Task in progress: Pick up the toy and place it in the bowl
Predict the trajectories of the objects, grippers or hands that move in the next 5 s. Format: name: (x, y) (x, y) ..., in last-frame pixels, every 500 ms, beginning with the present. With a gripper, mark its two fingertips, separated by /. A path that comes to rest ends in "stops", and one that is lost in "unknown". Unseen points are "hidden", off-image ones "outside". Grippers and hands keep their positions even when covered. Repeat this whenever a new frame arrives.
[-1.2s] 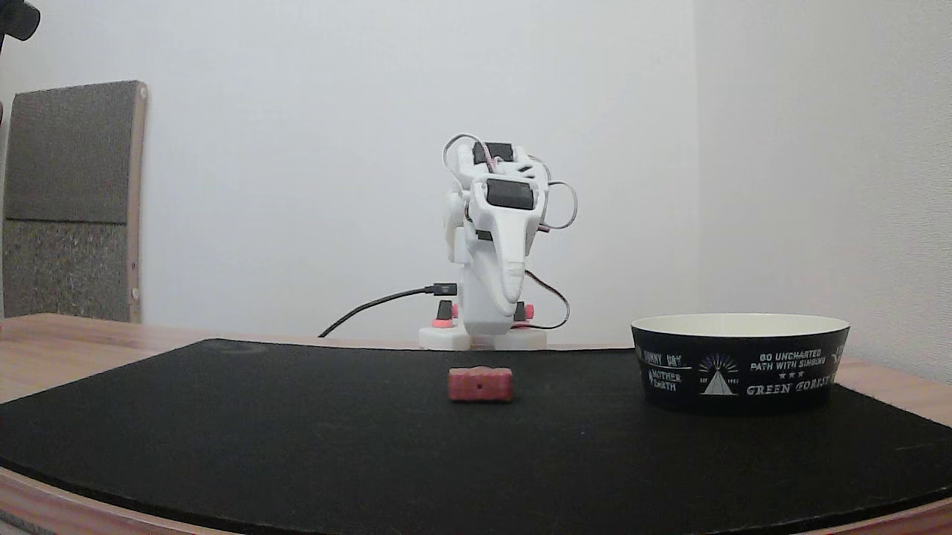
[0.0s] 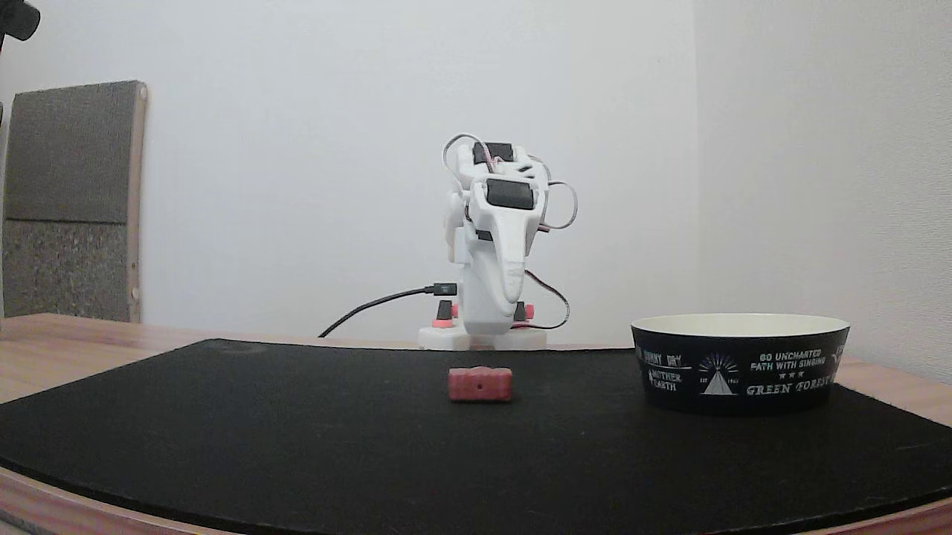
red toy block: (480, 385) (480, 385) (480, 385) (480, 385) (480, 385) (483, 385) (504, 346) (612, 203) (735, 260) hidden hidden
white robot gripper: (512, 299)/(509, 311) (520, 269)/(515, 286) (512, 243)/(507, 268) (471, 303)/(472, 317) (459, 380)/(463, 374) (459, 400)/(463, 388) (483, 357)/(480, 353) (608, 191)/(582, 221) (723, 258)/(684, 285) (625, 273)/(602, 292) (527, 287)/(521, 299)

